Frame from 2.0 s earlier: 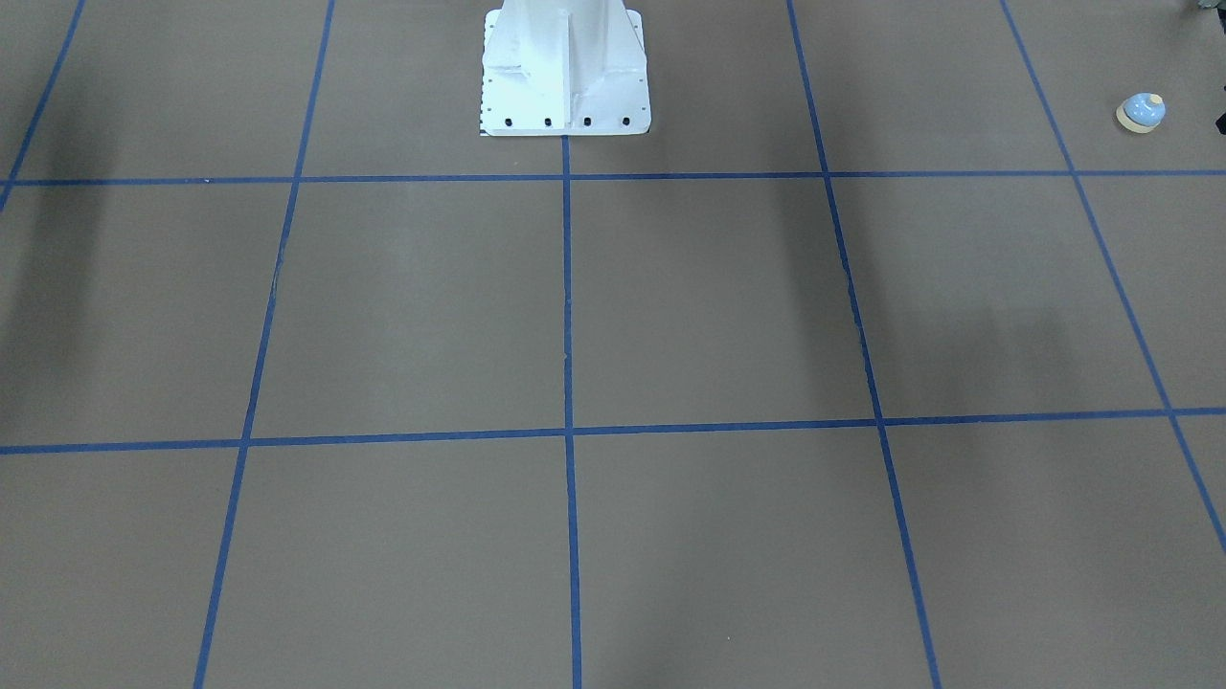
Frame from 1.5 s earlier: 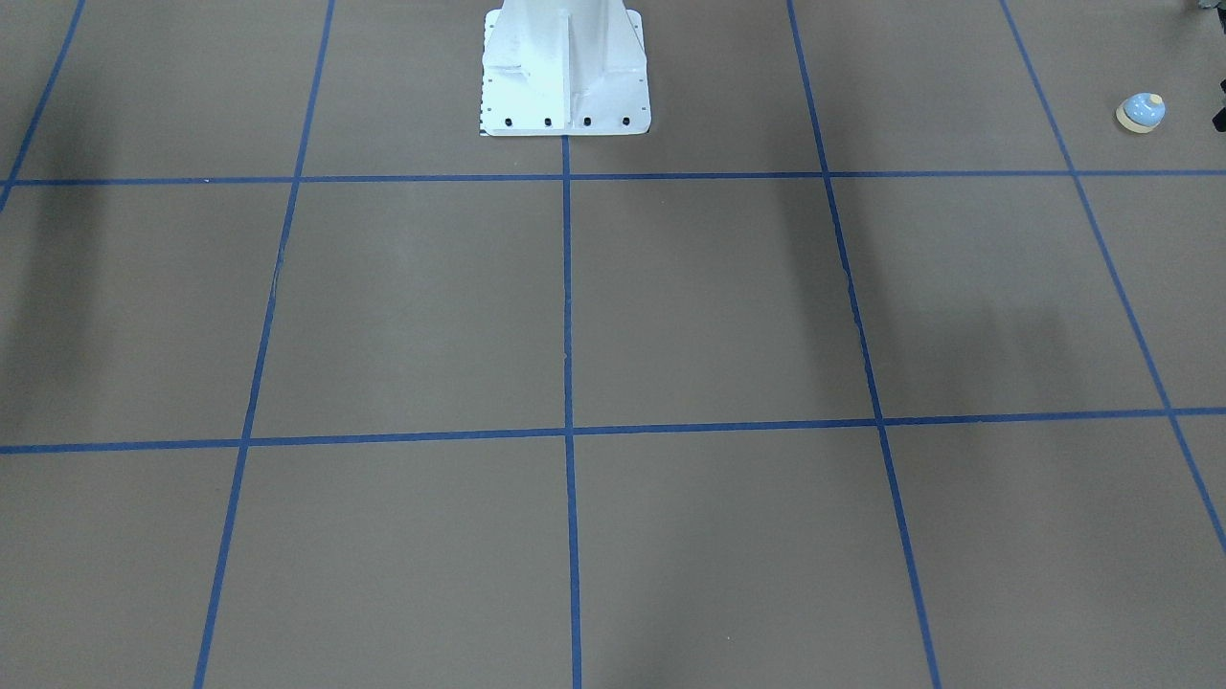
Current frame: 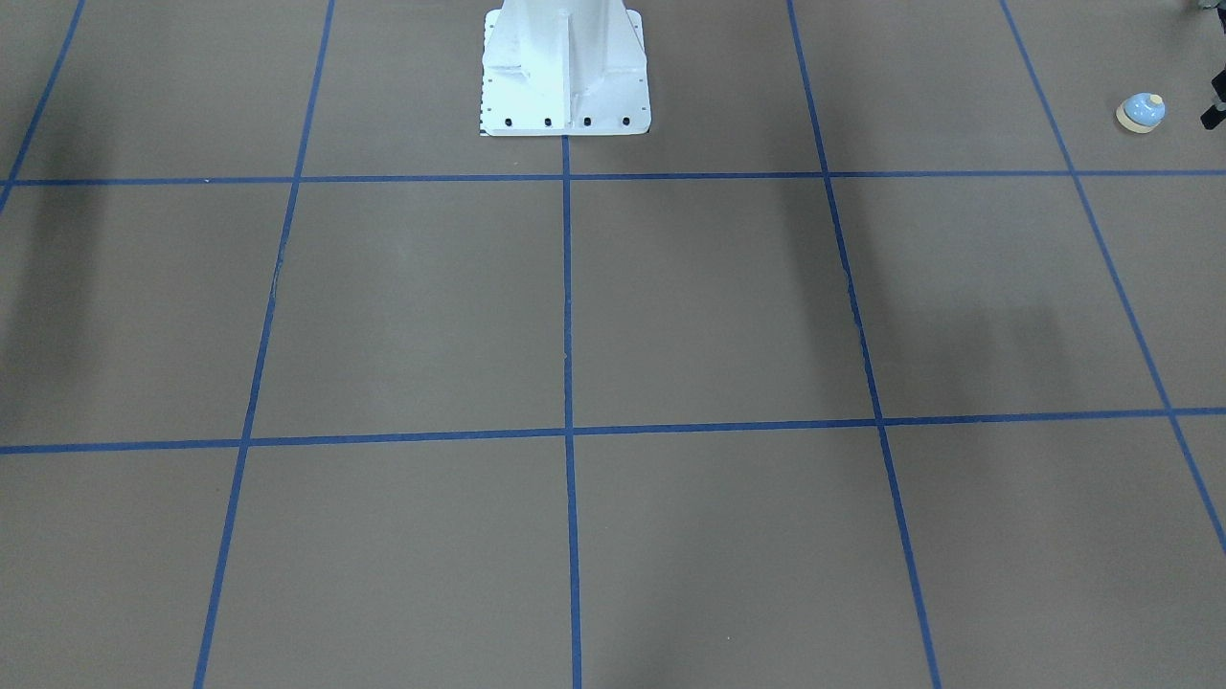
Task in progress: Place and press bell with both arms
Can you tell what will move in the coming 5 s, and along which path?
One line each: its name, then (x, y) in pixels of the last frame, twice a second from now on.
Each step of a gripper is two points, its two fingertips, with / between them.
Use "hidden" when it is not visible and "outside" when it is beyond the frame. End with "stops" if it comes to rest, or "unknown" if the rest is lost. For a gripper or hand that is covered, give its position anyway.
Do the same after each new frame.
robot's left gripper: outside/(1208, 125) outside/(1201, 129) outside/(1199, 132) (1205, 93)/(1199, 94) (1195, 72)/(1195, 72) (1179, 78)/(1179, 78) (1176, 97)/(1172, 98) (1197, 94)/(1157, 99) (1198, 109)/(1153, 115) (1185, 113)/(1139, 119) (1176, 114)/(1128, 117)

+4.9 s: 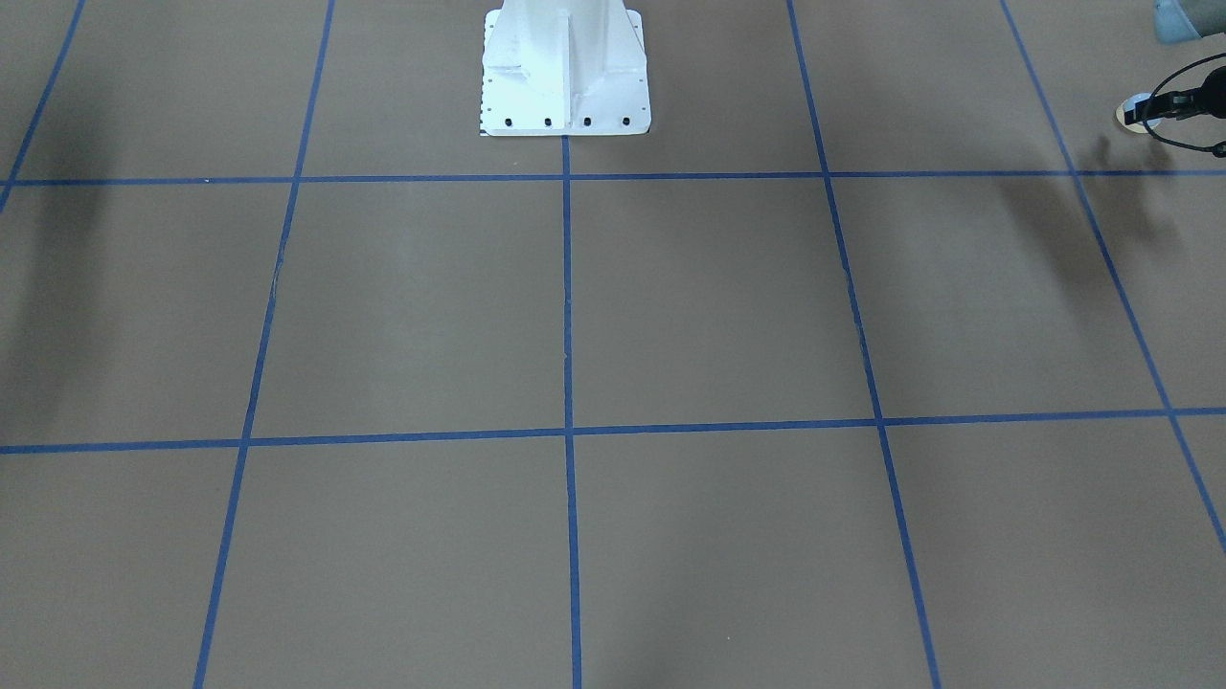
small blue bell: (1140, 113) (1140, 113) (1140, 113) (1140, 113) (1140, 113) (1136, 115) (1130, 118) (1102, 151) (1033, 192) (909, 230) (801, 228)
robot's left gripper: (1177, 114)/(1129, 118) (1175, 112)/(1127, 115) (1178, 110)/(1129, 112) (1176, 112)/(1127, 114) (1175, 112)/(1126, 114) (1160, 114)/(1127, 115) (1153, 117)/(1121, 118) (1127, 149)/(1094, 149) (1082, 199)/(1042, 199) (939, 231)/(891, 233) (733, 248)/(684, 249)

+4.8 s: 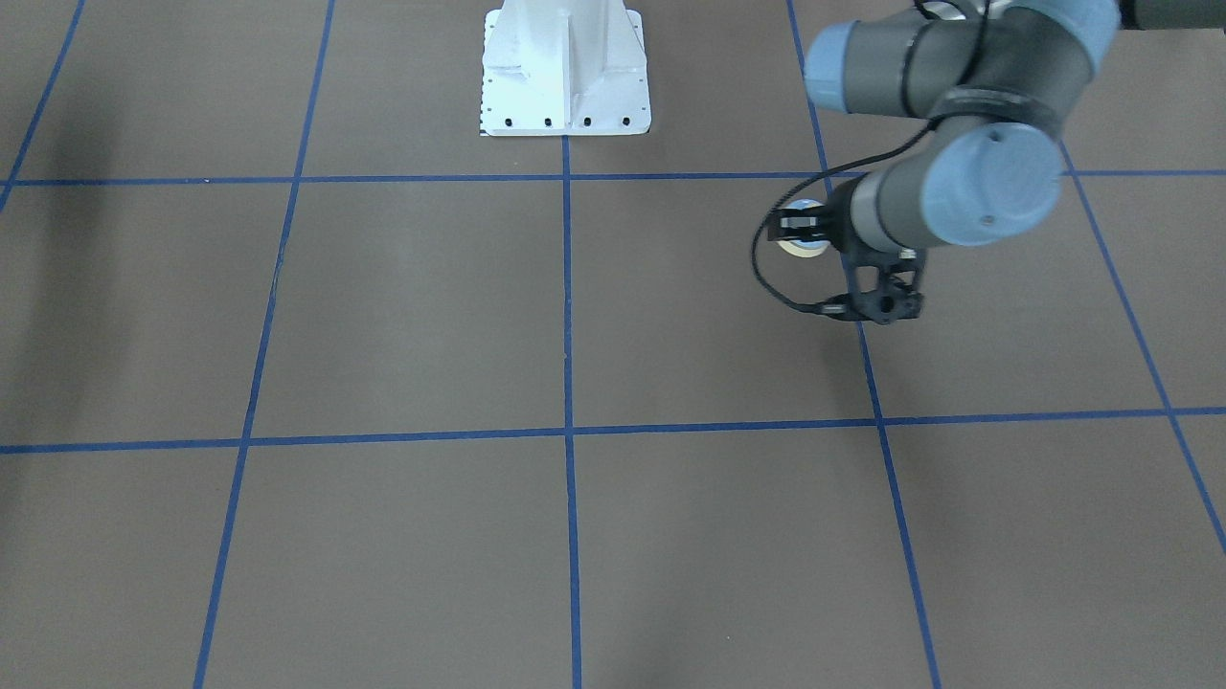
small blue bell: (801, 228) hidden hidden hidden hidden hidden hidden (563, 320) stops
robot's left gripper: (835, 232)/(786, 233) (656, 284)/(608, 288) (604, 306)/(559, 311) (594, 310)/(550, 314) (591, 310)/(545, 313) (599, 319)/(538, 324) (681, 314)/(611, 319) (862, 279)/(794, 274) (982, 257)/(914, 247) (1014, 244)/(945, 234) (1014, 241)/(946, 231)
robot's right gripper: outside outside outside outside outside outside (89, 293)/(6, 303) (344, 287)/(279, 291) (503, 277)/(493, 277) (560, 288)/(560, 288) (569, 298)/(569, 298)

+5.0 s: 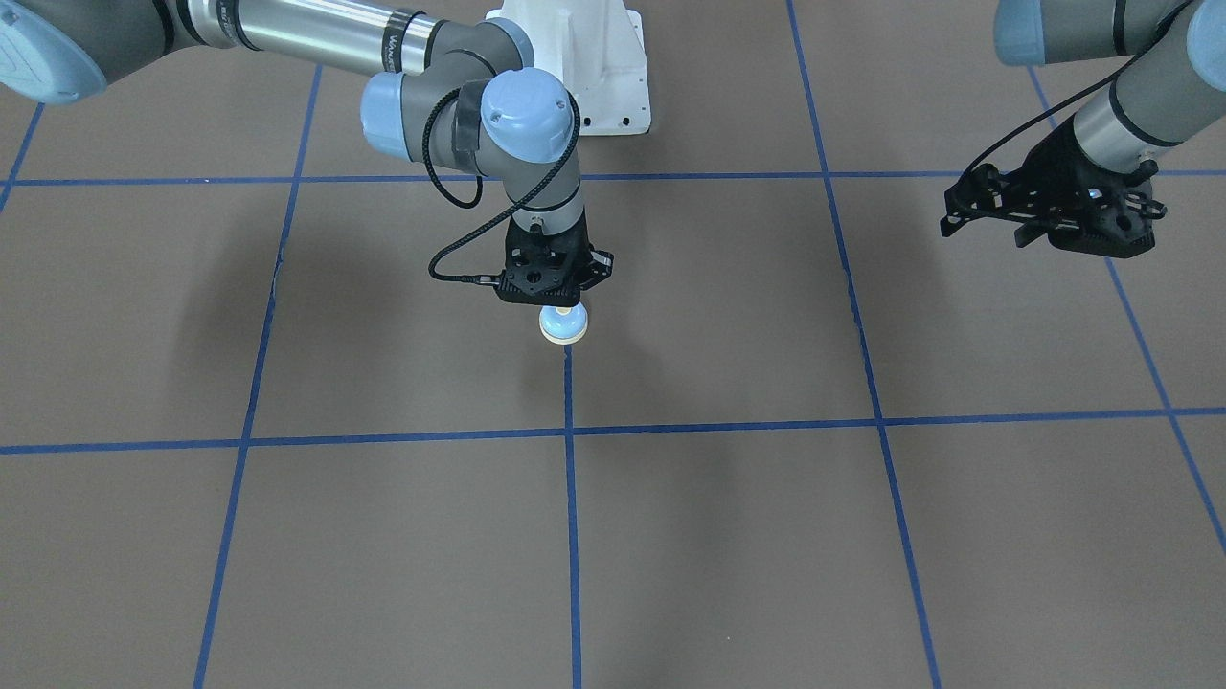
robot's left gripper: (1014, 241)/(946, 231) (1014, 236)/(946, 225) (1014, 233)/(945, 222) (1028, 231)/(959, 219) (1141, 221)/(1068, 203) outside/(1207, 180) outside outside outside stops
robot's right gripper: (569, 298)/(569, 298) (568, 312)/(568, 312) (566, 308)/(566, 308) (467, 299)/(467, 299) (241, 287)/(224, 288) outside outside stops

